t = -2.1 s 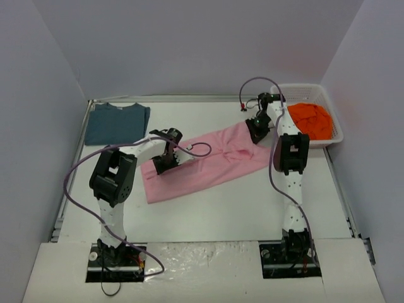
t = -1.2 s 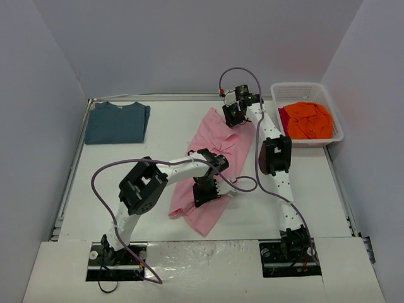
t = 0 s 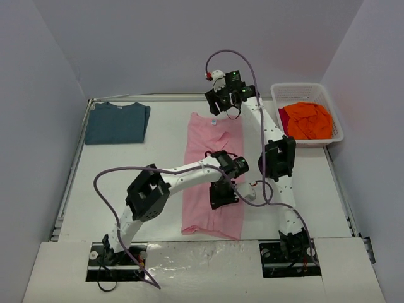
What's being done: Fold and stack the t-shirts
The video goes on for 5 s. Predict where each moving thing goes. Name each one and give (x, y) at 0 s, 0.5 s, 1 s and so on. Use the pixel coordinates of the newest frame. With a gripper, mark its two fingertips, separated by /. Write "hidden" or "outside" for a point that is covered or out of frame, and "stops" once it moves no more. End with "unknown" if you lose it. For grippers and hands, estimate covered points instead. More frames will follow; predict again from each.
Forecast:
pink t-shirt: (213, 177) (213, 177) (213, 177) (213, 177) (208, 167) (209, 149) (210, 139) stops
robot's left gripper: (214, 207)/(214, 209) (195, 170)/(195, 174) (150, 165)/(153, 168) (124, 161)/(132, 165) (123, 160)/(132, 164) (124, 160)/(133, 165) (122, 161)/(131, 165) (113, 157)/(129, 165) (104, 172)/(125, 180) (102, 172)/(124, 178) (103, 169)/(124, 173)
robot's right gripper: (211, 111)/(219, 105) (230, 103)/(240, 96) (233, 162)/(233, 162) (221, 191)/(221, 191) (216, 183)/(216, 183) (217, 151)/(217, 151) (216, 147)/(216, 147) (226, 148)/(234, 136) (243, 165)/(257, 151) (257, 156)/(275, 145) (264, 156)/(282, 147)

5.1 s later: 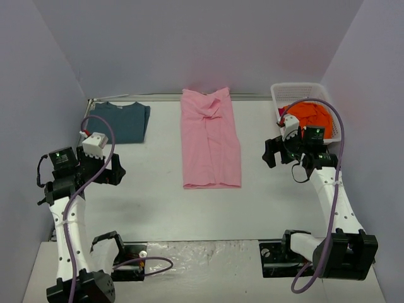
robot's left gripper: (103, 167)/(124, 171) (105, 167)/(125, 171) (104, 168)/(124, 171) (101, 161)/(121, 166) (105, 167)/(125, 172) (108, 168)/(127, 173) (110, 169)/(128, 174) (109, 168)/(127, 174) (109, 166)/(128, 173) (150, 170)/(161, 187) (171, 174)/(176, 194)
robot's right gripper: (264, 157)/(282, 148) (261, 159)/(279, 149) (258, 162)/(276, 151) (259, 162)/(276, 151) (261, 161)/(280, 151) (260, 162)/(278, 151) (259, 164)/(276, 154) (259, 166)/(276, 155) (260, 162)/(279, 153) (262, 160)/(281, 151) (265, 160)/(285, 151)

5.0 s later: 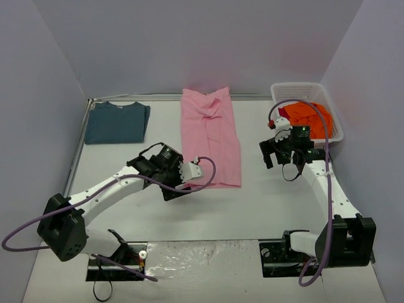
pink t-shirt: (210, 140) (210, 140) (210, 140) (210, 140) (210, 141) (210, 142) (210, 143) (210, 142) (210, 143) (208, 147) (206, 151)
robot's left gripper: (170, 174)/(176, 194) (180, 172)/(184, 192) (185, 174)/(189, 194) (189, 181)/(189, 182) (192, 184)/(192, 184) (191, 187)/(191, 187) (191, 188)/(191, 188) (190, 188)/(190, 188) (189, 189)/(189, 189) (184, 190)/(184, 190) (179, 195)/(179, 195)
robot's right gripper: (265, 160)/(285, 151) (267, 161)/(286, 153) (268, 162)/(287, 153) (268, 162)/(288, 153) (261, 167)/(276, 152) (252, 193)/(255, 174) (239, 197)/(238, 183) (236, 193)/(236, 186) (236, 187)/(236, 187) (233, 184)/(233, 184) (236, 190)/(236, 190)

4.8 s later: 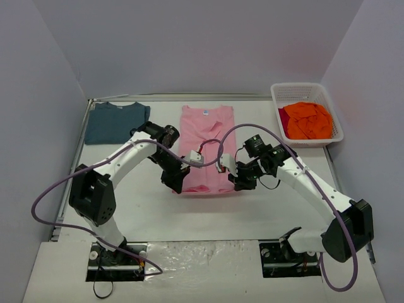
robot's left gripper: (180, 194)/(180, 194) (178, 191)/(178, 191) (180, 174)/(180, 174) (182, 158)/(182, 158) (184, 149)/(184, 149) (180, 134)/(183, 142) (177, 156)/(179, 170) (176, 172)/(177, 187) (179, 173)/(181, 188) (183, 180)/(183, 181) (182, 179)/(182, 179)
robot's right gripper: (235, 189)/(235, 189) (234, 186)/(234, 186) (235, 171)/(235, 171) (234, 158)/(234, 158) (233, 151)/(233, 151) (231, 138)/(232, 131) (242, 151)/(243, 143) (244, 169)/(245, 162) (247, 167)/(249, 160) (248, 171)/(250, 165) (251, 183)/(253, 175)

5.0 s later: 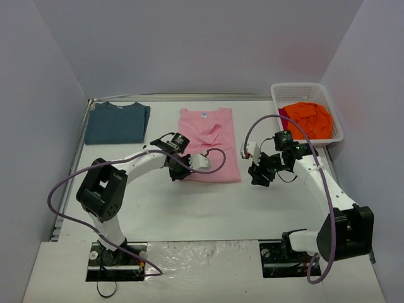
pink t-shirt: (208, 146) (205, 148) (205, 149) (205, 149) (205, 154) (205, 164) (205, 166) (205, 168) (203, 162) (203, 157) (203, 157)
robot's left gripper: (182, 179)/(182, 179) (180, 185)/(180, 185) (179, 184)/(179, 184) (180, 185)/(180, 185) (178, 186)/(178, 186) (170, 188)/(170, 188) (168, 183)/(168, 183) (172, 164)/(172, 164) (170, 149)/(170, 149) (168, 136)/(172, 147) (155, 129)/(166, 144)
robot's right gripper: (251, 182)/(253, 174) (237, 189)/(237, 184) (233, 185)/(233, 180) (233, 185)/(233, 185) (236, 185)/(236, 185) (241, 187)/(241, 187) (239, 174)/(239, 174) (237, 156)/(237, 156) (230, 140)/(230, 140) (222, 135)/(224, 128) (222, 135)/(226, 124)

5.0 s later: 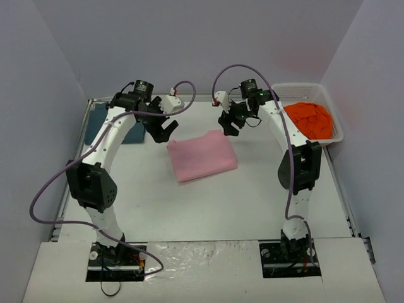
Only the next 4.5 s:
robot's left gripper: (157, 125)/(167, 140) (143, 148)/(156, 149) (134, 151)/(147, 149) (133, 150)/(146, 148) (134, 152)/(147, 150) (141, 160)/(152, 154) (151, 164)/(159, 154) (167, 172)/(175, 160) (176, 162)/(184, 150) (184, 158)/(184, 157)
robot's right gripper: (224, 134)/(227, 122) (200, 176)/(201, 164) (189, 181)/(190, 170) (181, 186)/(181, 176) (182, 183)/(182, 181) (184, 178)/(184, 178) (181, 172)/(181, 172) (179, 168)/(179, 168) (179, 168)/(179, 168) (183, 169)/(183, 169)

